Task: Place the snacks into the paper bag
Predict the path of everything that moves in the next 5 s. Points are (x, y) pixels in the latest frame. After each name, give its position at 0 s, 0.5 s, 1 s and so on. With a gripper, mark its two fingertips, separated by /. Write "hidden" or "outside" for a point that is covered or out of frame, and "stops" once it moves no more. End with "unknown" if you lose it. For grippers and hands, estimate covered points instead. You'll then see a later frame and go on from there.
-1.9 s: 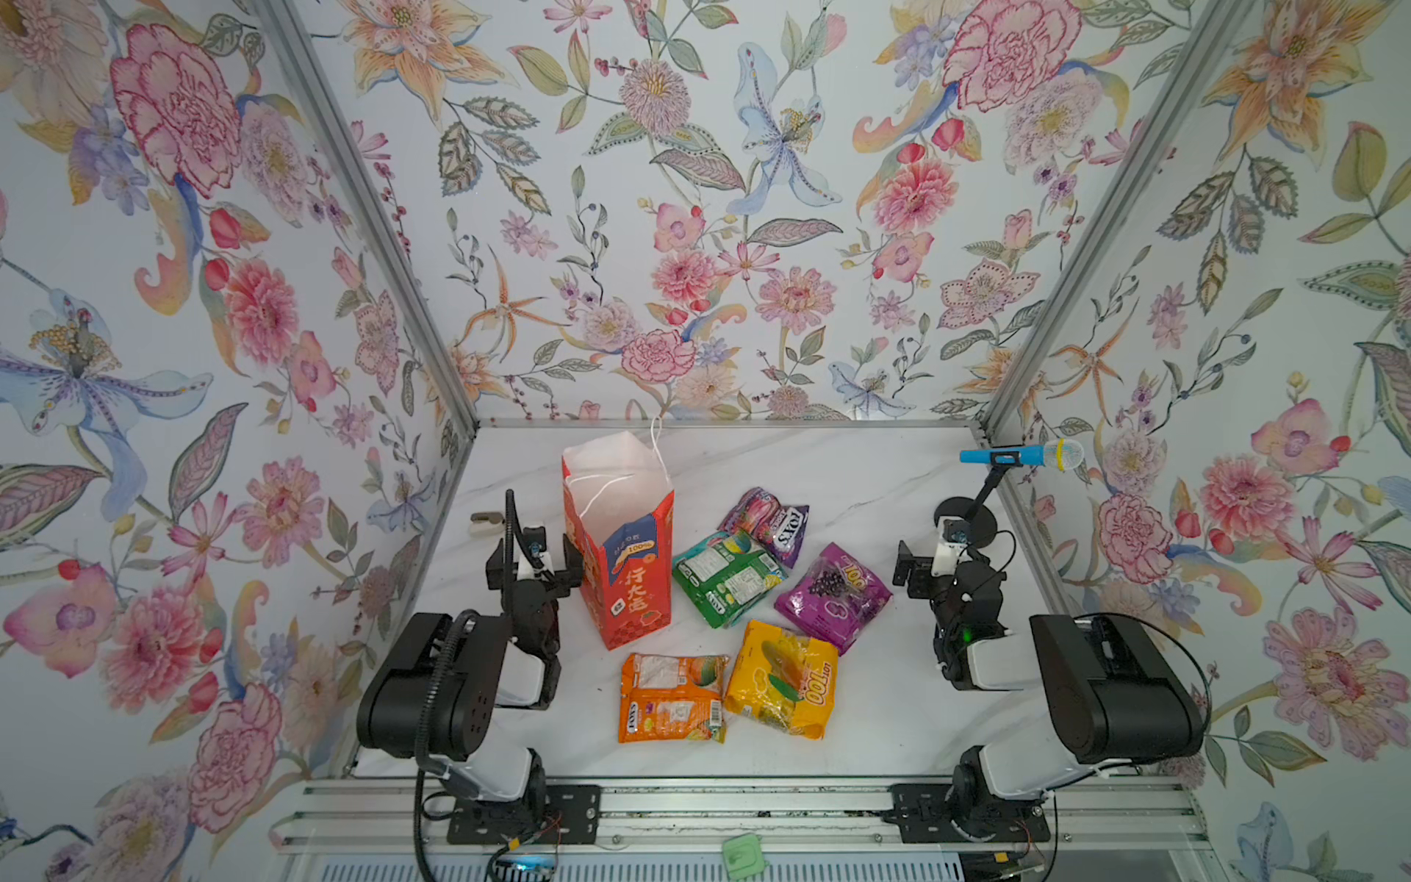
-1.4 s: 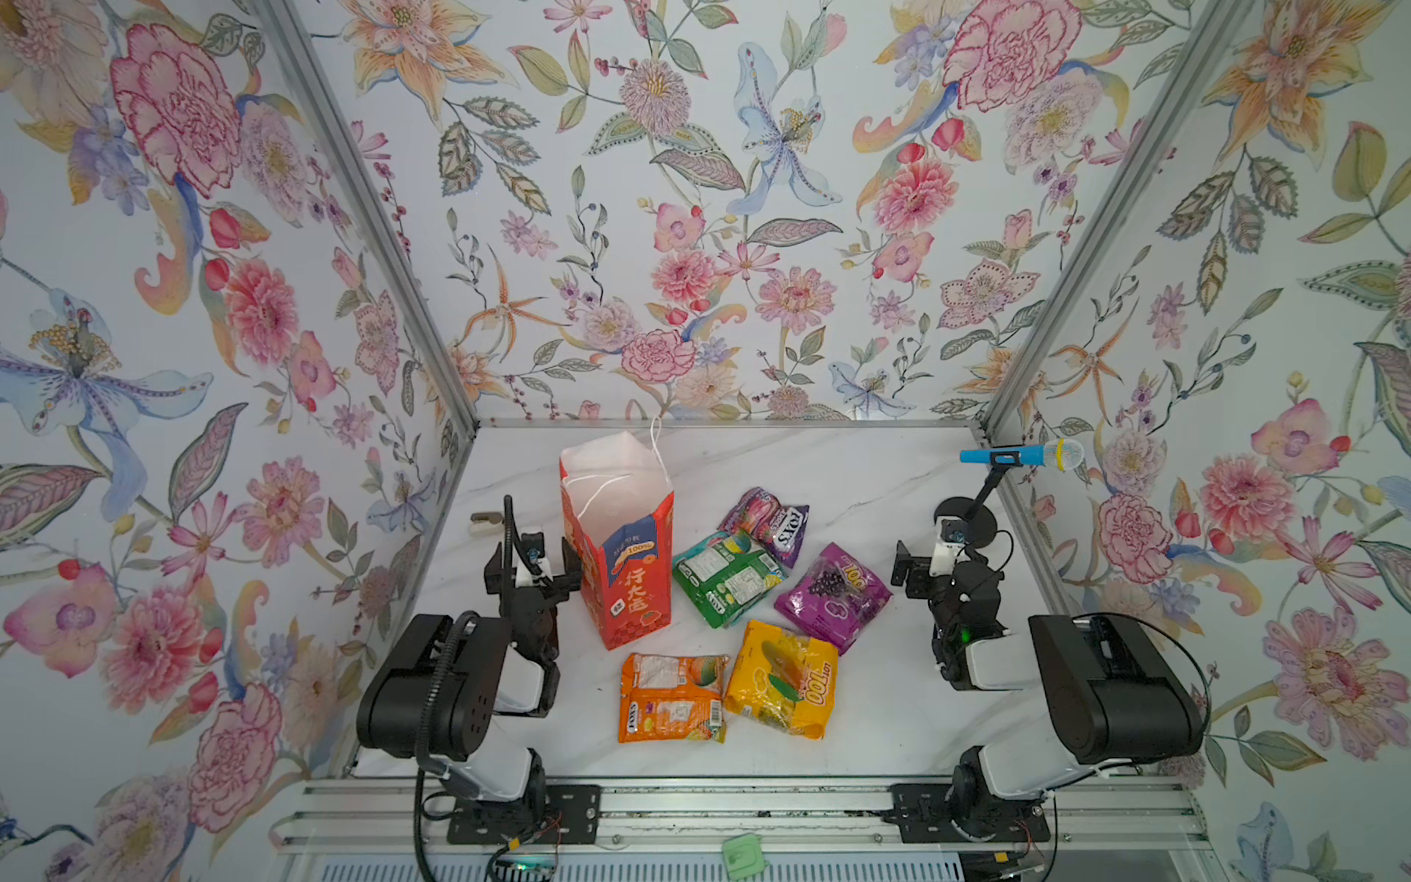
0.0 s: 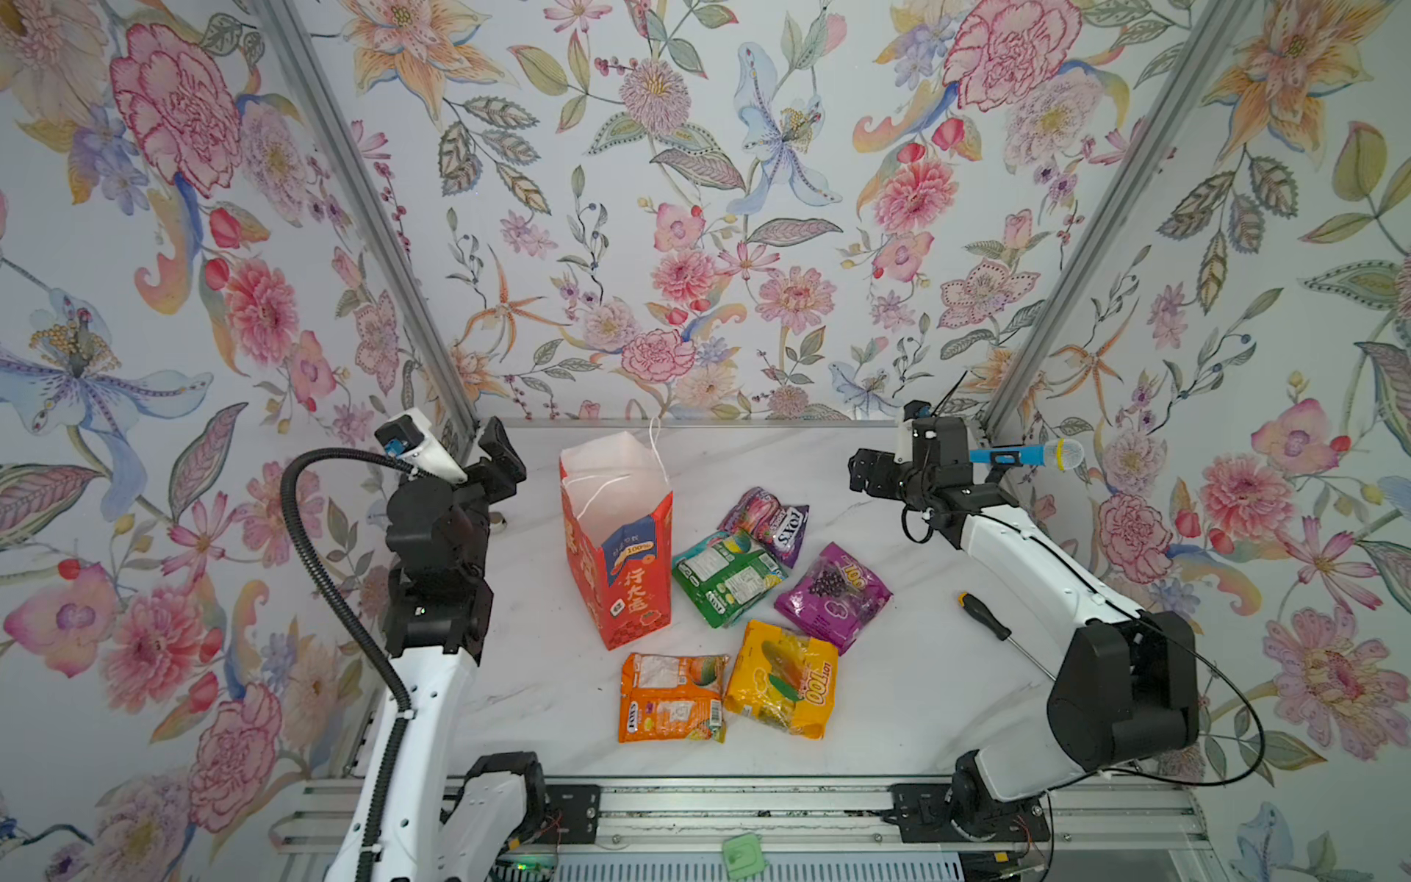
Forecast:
purple Fox's candy packet: (763, 527) (763, 527) (763, 527) (763, 527) (763, 527) (763, 527) (763, 527) (761, 527) (762, 521) (768, 467) (753, 394)
robot's left gripper: (444, 444)/(498, 422) (521, 430)/(576, 421) (565, 441)/(627, 444) (552, 463)/(618, 472) (545, 493)/(609, 502) (530, 501)/(587, 504) (537, 513)/(578, 510) (563, 492)/(584, 490) (586, 457)/(602, 457) stops
robot's right gripper: (851, 463)/(900, 470) (813, 480)/(856, 484) (815, 480)/(859, 483) (818, 479)/(862, 482) (819, 479)/(863, 482) (805, 470)/(845, 472) (786, 480)/(818, 486) (783, 511)/(813, 520) (783, 512)/(793, 518) (799, 457)/(800, 458) (775, 337)/(776, 337)

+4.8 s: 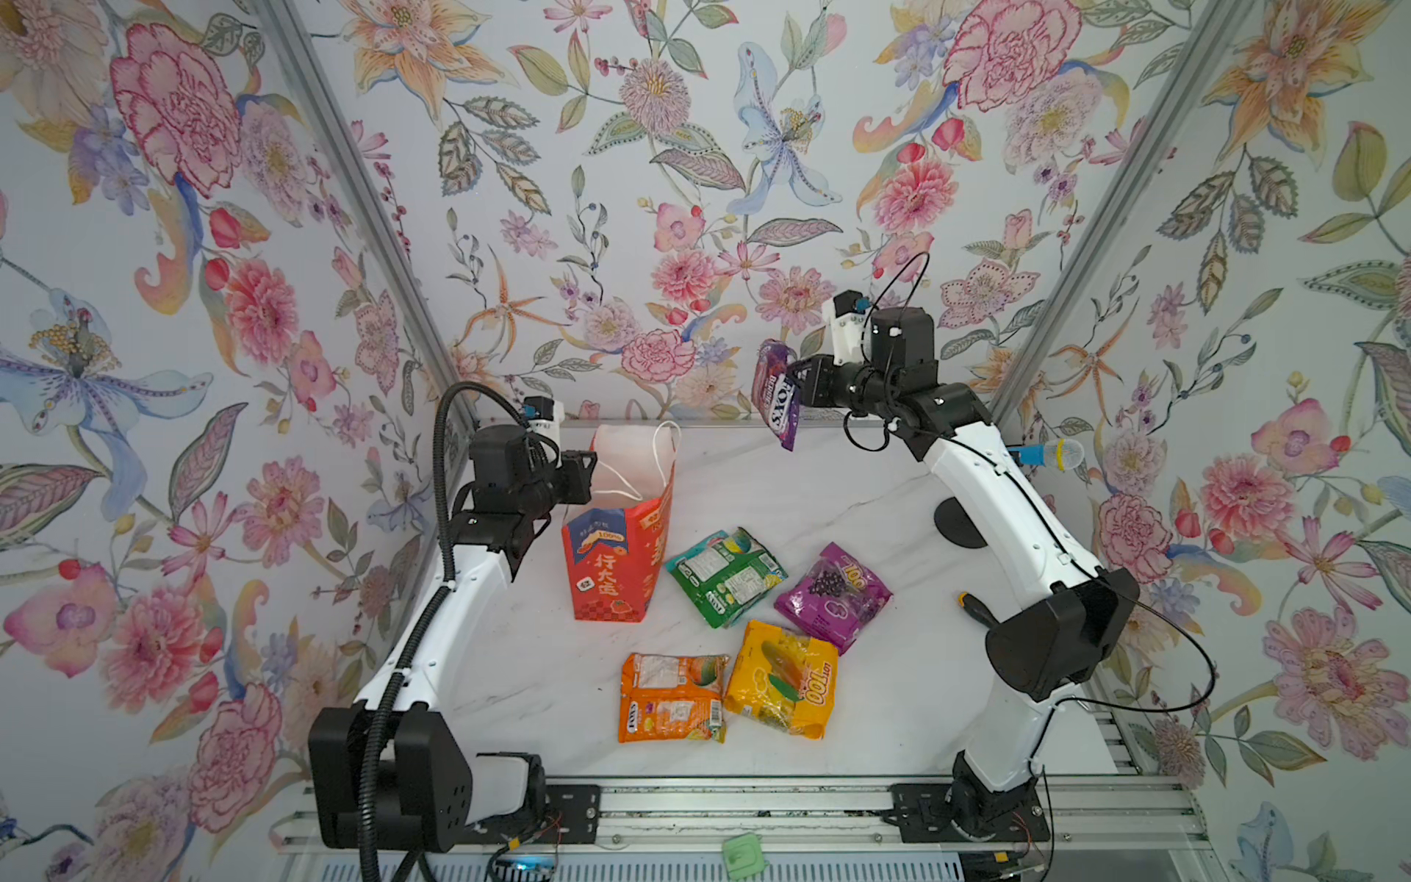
purple Fox's candy packet: (776, 392) (719, 395) (662, 399) (651, 400) (656, 394) (653, 395) (646, 404) (640, 417) (634, 436) hidden hidden
robot's left gripper: (585, 457)/(597, 457) (594, 453)/(603, 453) (596, 454)/(600, 454) (592, 450)/(600, 450) (565, 444)/(608, 445) (548, 429)/(594, 434) (555, 457)/(593, 462) (570, 470)/(585, 472) (582, 470)/(584, 470) stops
robot's right gripper: (789, 372)/(790, 372) (739, 324)/(740, 324) (665, 367)/(666, 367) (659, 376)/(660, 376) (659, 365)/(660, 365) (661, 361)/(662, 361) (649, 373)/(650, 373) (641, 393)/(642, 393) (637, 403)/(638, 403) (634, 425)/(637, 426) (639, 392)/(660, 395)

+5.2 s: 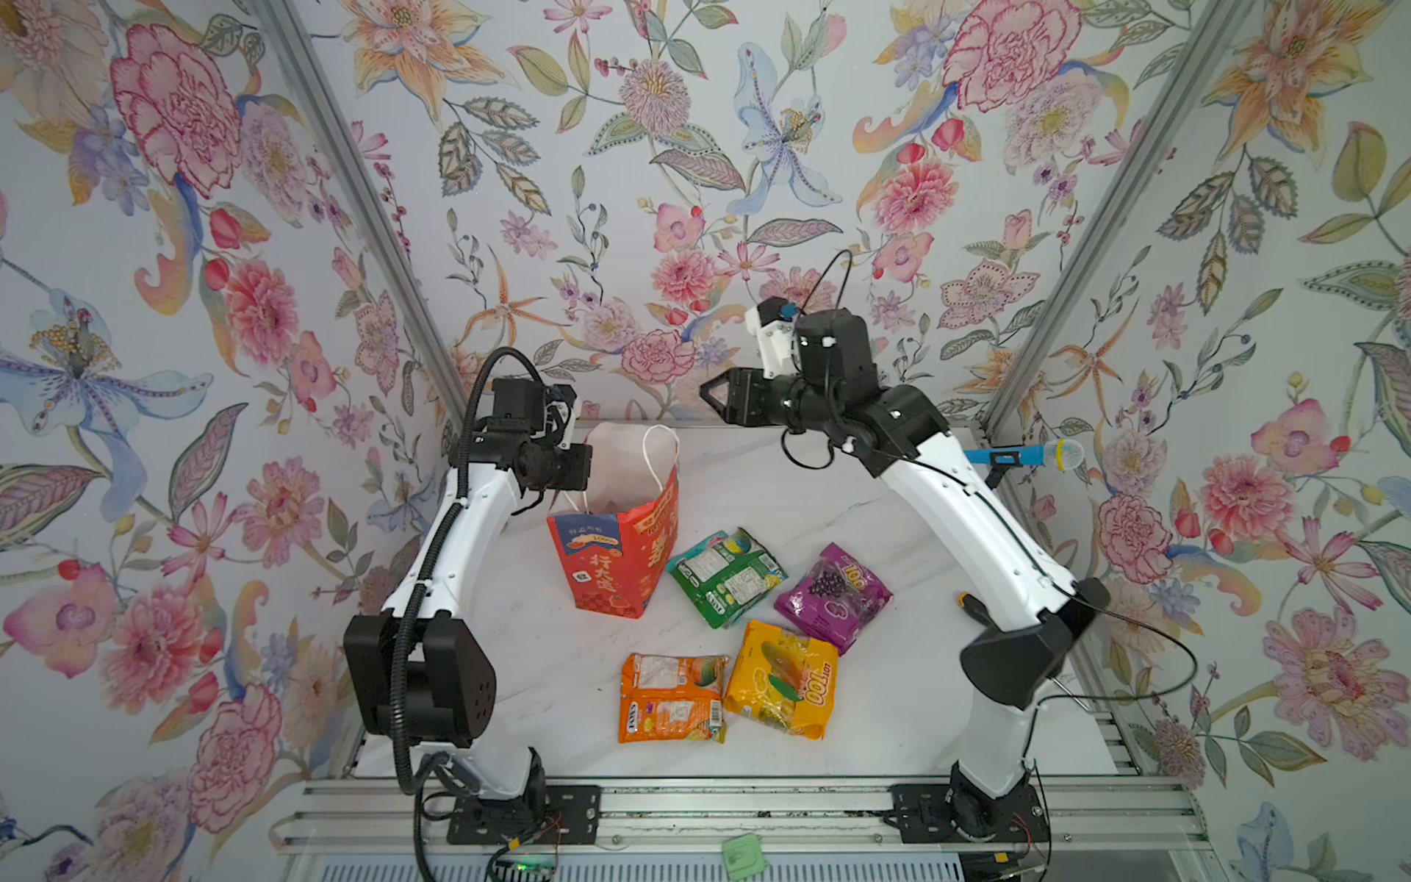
green snack packet: (728, 578) (728, 578) (728, 578) (728, 578) (728, 578) (730, 551) (743, 483) (741, 394) (700, 347) (662, 351) (624, 355)
robot's right gripper: (700, 391)/(727, 391) (819, 538)/(848, 544) (785, 533)/(810, 536) (758, 533)/(780, 532) (740, 547)/(761, 546) (744, 544)/(745, 544) (752, 463)/(753, 463) (758, 356)/(760, 356) (705, 315)/(707, 315) (654, 311)/(655, 311) (634, 324)/(635, 323)

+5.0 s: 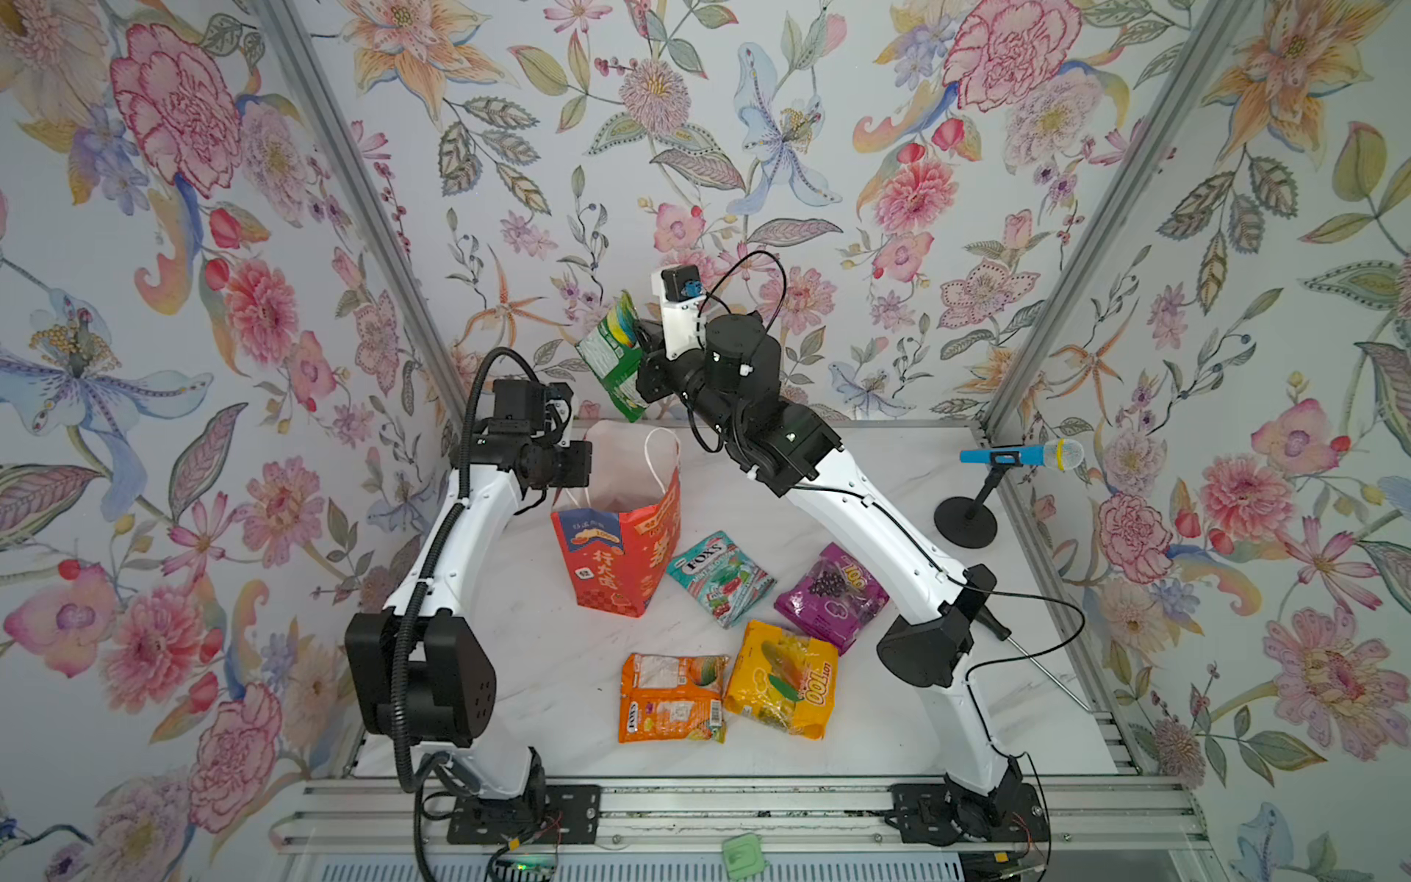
green snack packet: (624, 355) (633, 397) (637, 432) (642, 443) (642, 459) (637, 491) (638, 505) stops
robot's right gripper: (634, 324)/(635, 323) (634, 367)/(635, 366) (634, 403)/(635, 403) (643, 399)/(644, 398) (638, 416)/(639, 416) (621, 440)/(632, 435) (618, 401)/(657, 386) (724, 396)/(764, 384) (745, 500)/(788, 485) (705, 600)/(744, 572) (704, 628)/(737, 600)

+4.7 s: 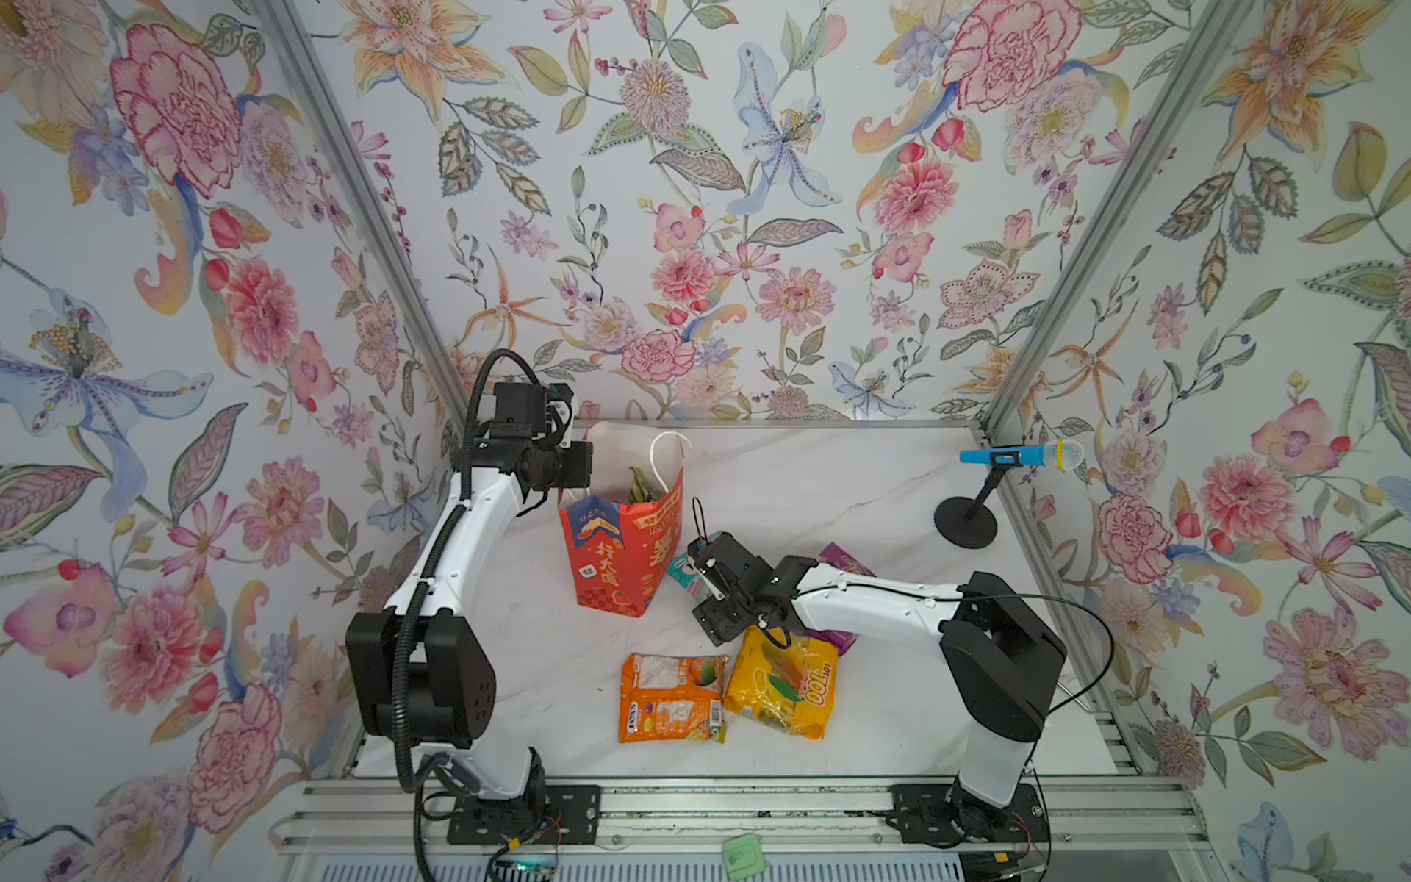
teal Fox's candy packet: (721, 578) (721, 576) (723, 568) (737, 536) (760, 468) (733, 385) (694, 345) (639, 371) (622, 395) (629, 417) (632, 436)
robot's right gripper: (704, 621)/(738, 594) (702, 621)/(735, 592) (712, 607)/(733, 587) (740, 563)/(744, 561) (772, 490)/(777, 490) (771, 381)/(775, 382) (693, 352)/(696, 353) (628, 383)/(630, 384) (634, 418)/(637, 419) (629, 436)/(633, 437) (637, 448)/(640, 449)

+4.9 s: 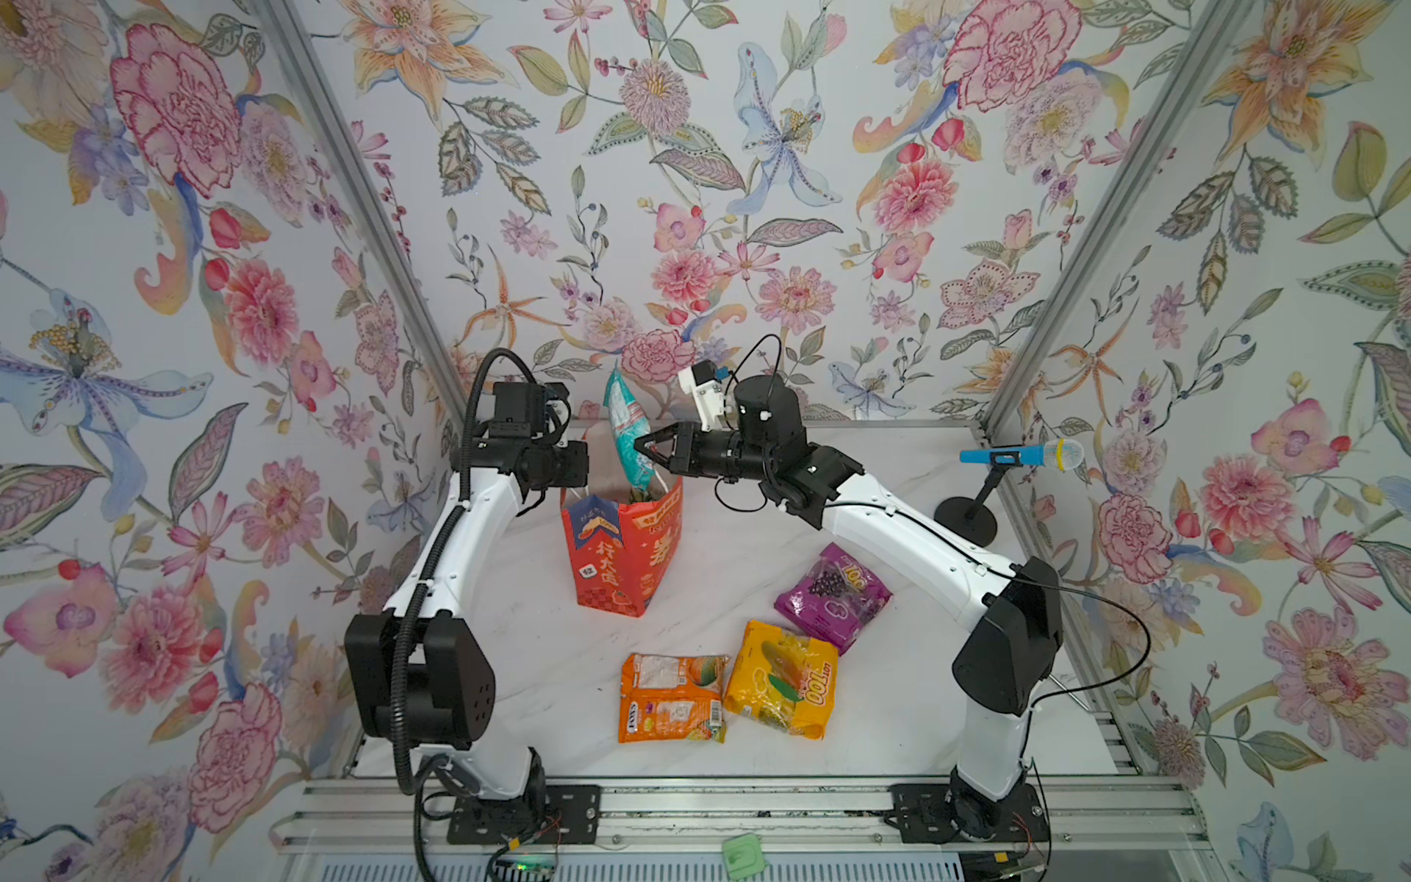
orange snack packet: (672, 697) (672, 697) (672, 697) (672, 697) (672, 697) (672, 697) (672, 697) (672, 697) (672, 697) (674, 688) (678, 668)
robot's right gripper: (637, 445)/(640, 445) (640, 463)/(643, 464) (639, 457)/(642, 458) (638, 468)/(642, 469) (635, 473)/(639, 474) (625, 426)/(644, 429) (691, 453)/(720, 436) (674, 695)/(688, 653) (658, 754)/(666, 704) (656, 748)/(664, 697) (666, 691)/(667, 685)

